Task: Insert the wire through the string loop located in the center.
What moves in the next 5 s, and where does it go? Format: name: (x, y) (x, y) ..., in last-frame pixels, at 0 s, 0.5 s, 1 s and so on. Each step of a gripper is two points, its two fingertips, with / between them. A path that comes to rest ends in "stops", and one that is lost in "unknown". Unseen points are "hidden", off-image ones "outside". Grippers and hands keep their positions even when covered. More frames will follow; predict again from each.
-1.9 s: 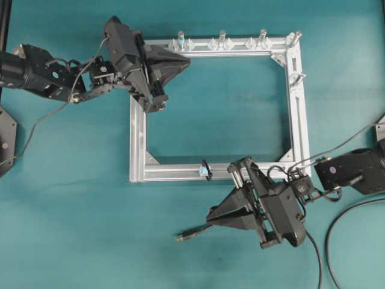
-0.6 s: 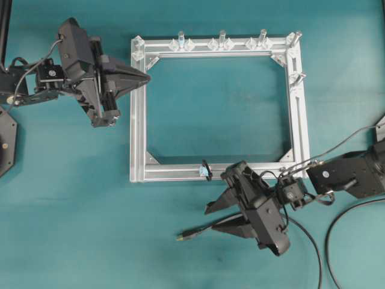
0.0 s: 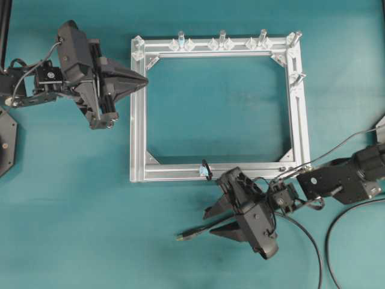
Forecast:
black wire with USB plug: (300, 229) (300, 229) (300, 229) (302, 229) (307, 227) (319, 222) (327, 218) (333, 212) (334, 205) (333, 201) (333, 200)
robot's left gripper: (144, 77)/(147, 85) (144, 80)/(146, 88) (145, 83)/(147, 90) (145, 85)/(147, 93) (145, 86)/(147, 94) (146, 86)/(147, 94) (145, 87)/(146, 95) (145, 87)/(146, 95) (145, 87)/(146, 95) stops
robot's right gripper: (213, 240)/(203, 220) (214, 242)/(204, 223) (214, 240)/(207, 225) (213, 235)/(210, 230) (214, 232)/(212, 227) (232, 222)/(230, 217) (250, 215)/(247, 210) (252, 199)/(250, 194) (256, 179)/(255, 174) (255, 174)/(254, 169) (254, 172)/(254, 167)

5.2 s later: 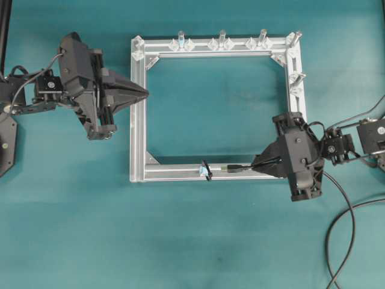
black wire with USB plug: (333, 200) (329, 200) (317, 201) (309, 201) stops
robot's left gripper: (145, 90)/(147, 98) (145, 90)/(147, 98) (146, 92)/(147, 100) (146, 94)/(147, 102) (146, 96)/(147, 104) (146, 98)/(148, 106) (143, 95)/(147, 118) (141, 93)/(146, 130) (154, 115)/(156, 154) (179, 127)/(180, 166) (190, 140)/(190, 179)
robot's right gripper: (255, 172)/(254, 167) (248, 173)/(247, 168) (229, 174)/(228, 169) (216, 172)/(216, 167) stops

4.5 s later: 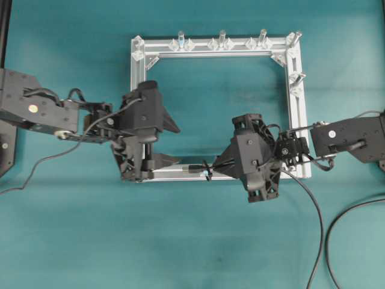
black wire with USB plug: (308, 201) (308, 201) (307, 201) (306, 201) (306, 201) (305, 201) (305, 202) (304, 202) (298, 202) (291, 202) (284, 202)
robot's left gripper: (179, 127)/(180, 166) (191, 140)/(190, 179) (193, 146)/(192, 185) (201, 157)/(199, 195) (194, 169)/(194, 180) (194, 170)/(194, 180) (194, 169)/(194, 180) (195, 169)/(195, 179) (195, 169)/(195, 179) (182, 162)/(182, 172) (166, 159)/(165, 169)
robot's right gripper: (215, 173)/(214, 167) (215, 173)/(214, 168) (213, 173)/(213, 168) (210, 173)/(210, 168) (210, 174)/(209, 168) (210, 174)/(209, 168) (209, 173)/(209, 168) (212, 178)/(210, 162) (213, 180)/(211, 157) stops

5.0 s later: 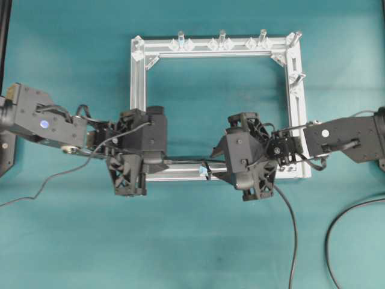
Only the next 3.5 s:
black wire with USB plug: (285, 202) (273, 203) (260, 204) (256, 205) (252, 206) stops
robot's left gripper: (166, 159)/(166, 169) (146, 157)/(146, 167) (122, 163)/(121, 171) (116, 167)/(116, 175) (110, 170)/(110, 177) (113, 170)/(112, 178) (117, 161)/(117, 190) (121, 158)/(119, 189)
robot's right gripper: (213, 179)/(211, 157) (213, 179)/(211, 157) (213, 179)/(211, 157) (213, 179)/(211, 157) (214, 179)/(211, 157) (214, 179)/(211, 157) (214, 179)/(211, 157) (222, 175)/(219, 152)

